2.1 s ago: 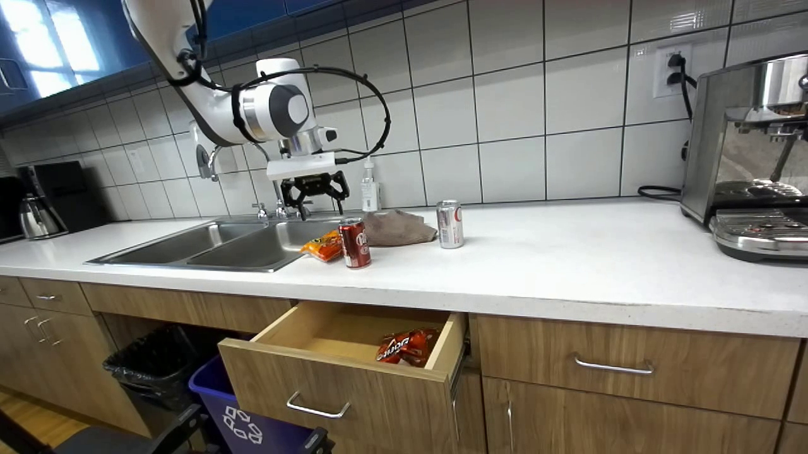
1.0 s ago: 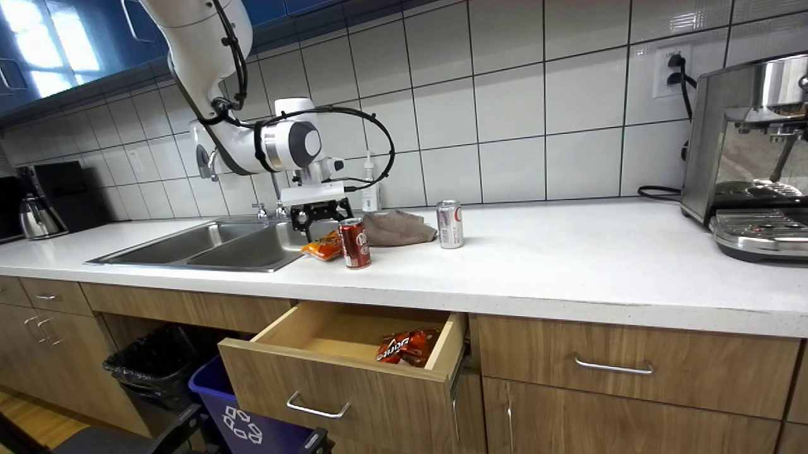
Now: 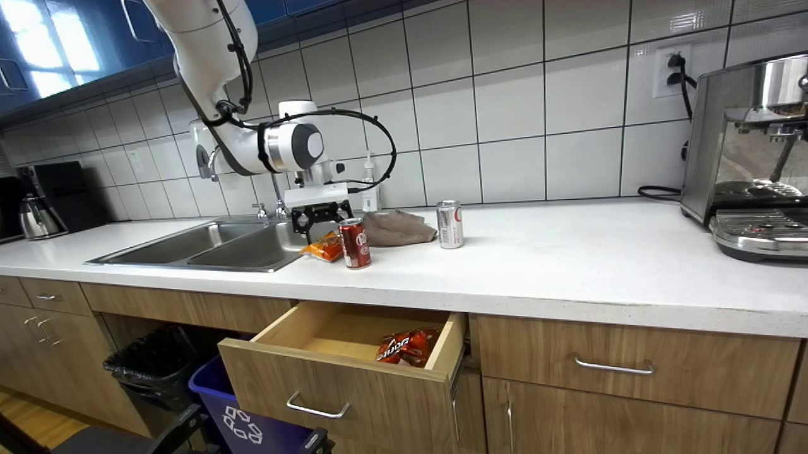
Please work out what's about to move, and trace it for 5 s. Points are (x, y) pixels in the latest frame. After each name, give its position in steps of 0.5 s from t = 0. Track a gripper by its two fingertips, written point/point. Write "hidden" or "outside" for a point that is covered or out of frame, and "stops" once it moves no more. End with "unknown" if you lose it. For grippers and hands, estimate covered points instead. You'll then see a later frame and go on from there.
orange snack bag: (326, 247) (323, 250) (319, 252) (315, 257) (310, 262) (305, 266) stops
gripper: (345, 238)/(312, 245) (343, 242)/(309, 249) (339, 245)/(304, 252) (333, 250)/(297, 258) (328, 256)/(290, 264) (324, 260)/(284, 268) (322, 263)/(281, 271) (323, 267)/(280, 275) (327, 274)/(282, 282) (326, 251)/(283, 260) (325, 230)/(284, 239)

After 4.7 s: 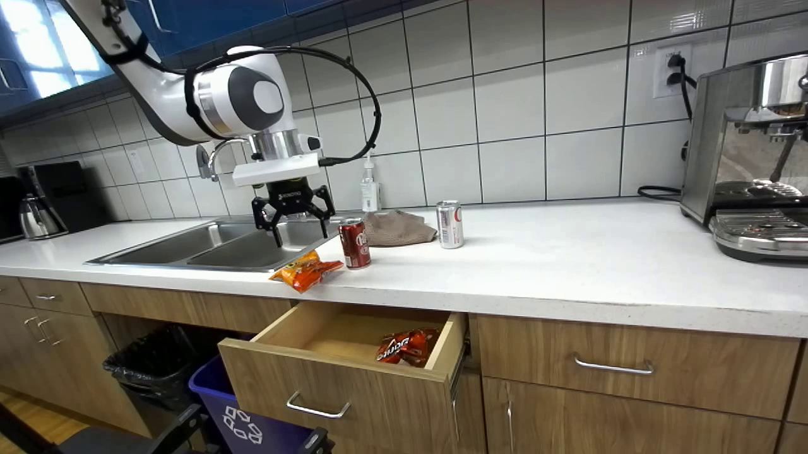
orange snack bag: (304, 271) (304, 271) (304, 271) (304, 271) (304, 271) (304, 271) (304, 276) (330, 339) stops
gripper: (325, 237)/(283, 246) (326, 230)/(286, 239) (328, 241)/(290, 249) (329, 254)/(291, 262) (326, 259)/(288, 267) (326, 264)/(288, 272) (327, 269)/(288, 277) (329, 270)/(288, 278) (329, 264)/(288, 272) (327, 248)/(286, 256) (319, 246)/(277, 254)

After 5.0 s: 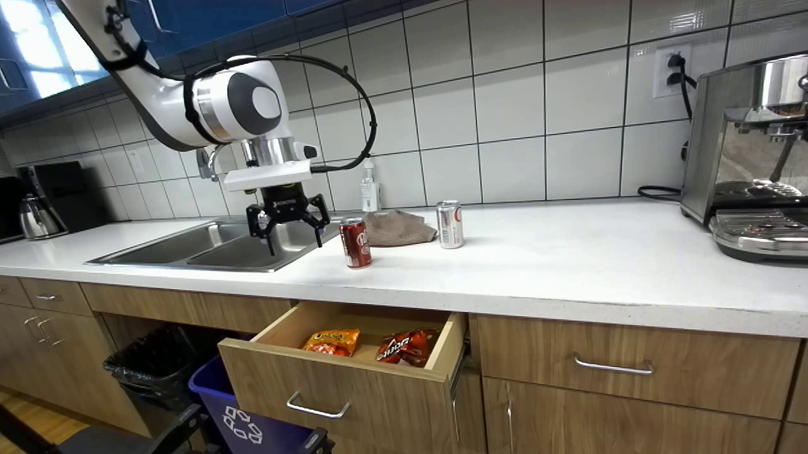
gripper: (319, 246)/(277, 254) (315, 247)/(272, 255) (316, 248)/(273, 256) (322, 245)/(277, 253) (319, 252)/(273, 260) (318, 273)/(269, 279) (314, 301)/(263, 304) (315, 312)/(263, 313) (318, 332)/(265, 331) (318, 333)/(265, 332) (315, 346)/(261, 345)

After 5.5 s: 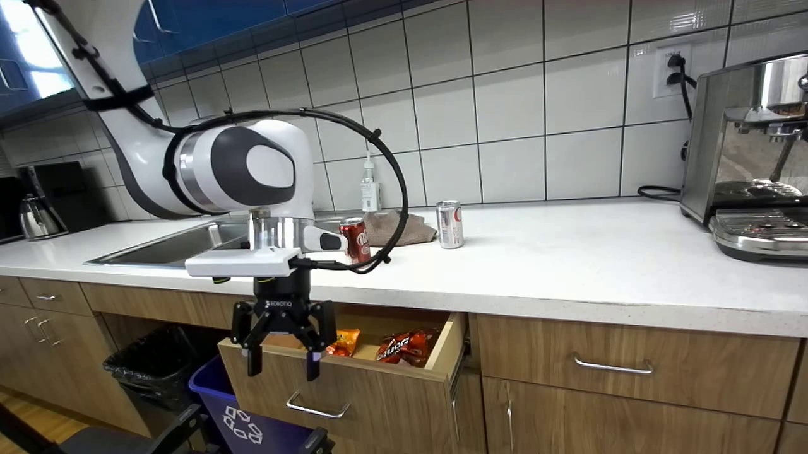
orange snack bag: (332, 343) (332, 343) (332, 343) (333, 342) (334, 341) (339, 337) (343, 333) (348, 328) hidden hidden hidden
wooden drawer with metal handle: (346, 375) (346, 375) (346, 375) (348, 373) (349, 371) (353, 367) (357, 362) (363, 355) (368, 349) (374, 344) (375, 343)
gripper: (312, 377)/(257, 374) (319, 387)/(264, 384) (327, 383)/(274, 381) (334, 375)/(283, 373) (340, 369)/(291, 368) (349, 361)/(301, 360) (356, 354)/(310, 353) (367, 347)/(323, 345) (375, 339)/(334, 338) (384, 329)/(344, 329) (387, 330)/(347, 329)

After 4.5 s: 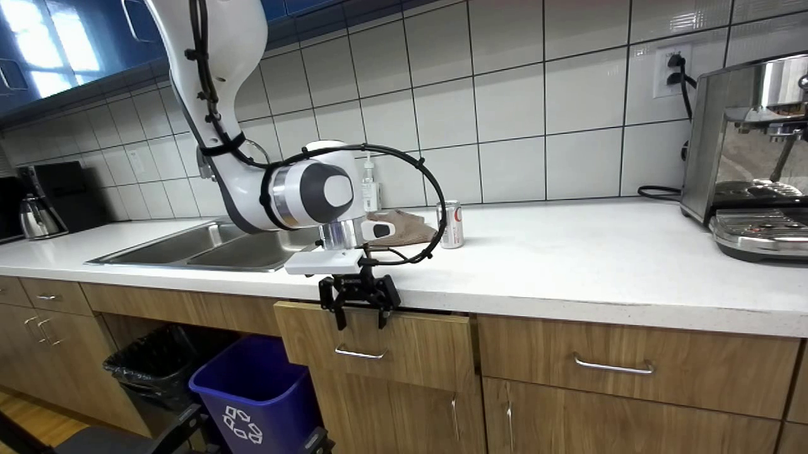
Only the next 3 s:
gripper: (383, 330)/(343, 329) (387, 330)/(347, 329) (387, 329)/(347, 329) (383, 331)/(340, 330) (378, 319)/(333, 320) (365, 296)/(319, 299) (360, 288)/(314, 292)

